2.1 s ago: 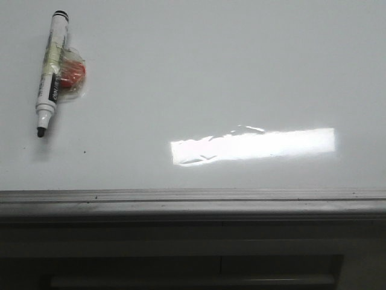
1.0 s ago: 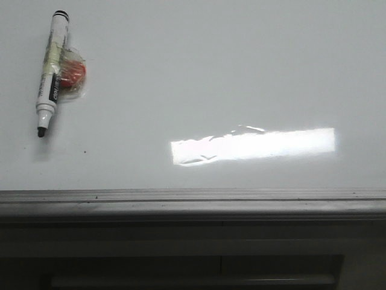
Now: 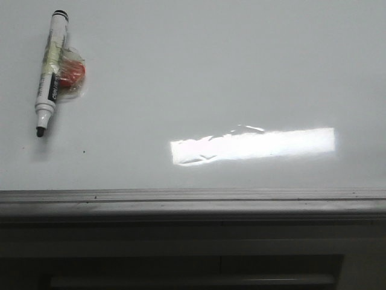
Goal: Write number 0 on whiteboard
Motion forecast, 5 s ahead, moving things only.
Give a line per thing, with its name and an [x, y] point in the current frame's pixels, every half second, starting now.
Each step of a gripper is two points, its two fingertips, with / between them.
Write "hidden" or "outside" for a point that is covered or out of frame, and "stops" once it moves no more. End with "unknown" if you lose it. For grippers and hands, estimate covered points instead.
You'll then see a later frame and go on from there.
white marker with taped red magnet: [54, 72] [52, 73] [50, 74] [49, 75] [46, 45] [42, 21] [34, 19] [31, 20] [84, 19] [176, 14] hidden
left gripper: outside outside outside [55, 100]/[25, 109] [62, 56]/[33, 57] [65, 25]/[36, 18] [54, 34]/[24, 24] [48, 39]/[19, 28] outside outside outside

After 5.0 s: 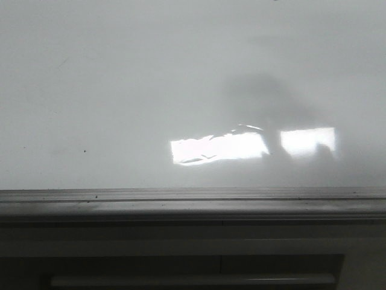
white marker with taped red magnet: hidden [268, 21] [257, 38] [247, 52] [237, 65] [228, 78] [273, 66] [265, 58] hidden hidden hidden
right gripper: outside outside [277, 6]/[293, 2] [271, 23]/[286, 19] [263, 45]/[276, 39] [255, 67]/[267, 60] [308, 48]/[321, 43] [296, 38]/[309, 34] outside outside outside

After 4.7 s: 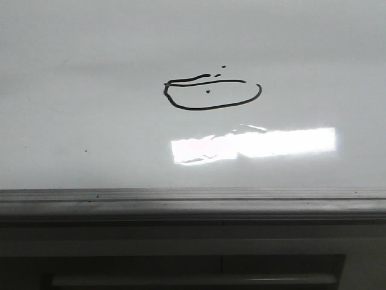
white marker with taped red magnet: hidden hidden hidden hidden hidden [105, 20] [137, 63] [145, 83] stops
left gripper: outside outside outside outside [55, 22]/[34, 28] [130, 75]/[111, 81] [160, 78]/[132, 86] [161, 65]/[107, 78] outside outside outside

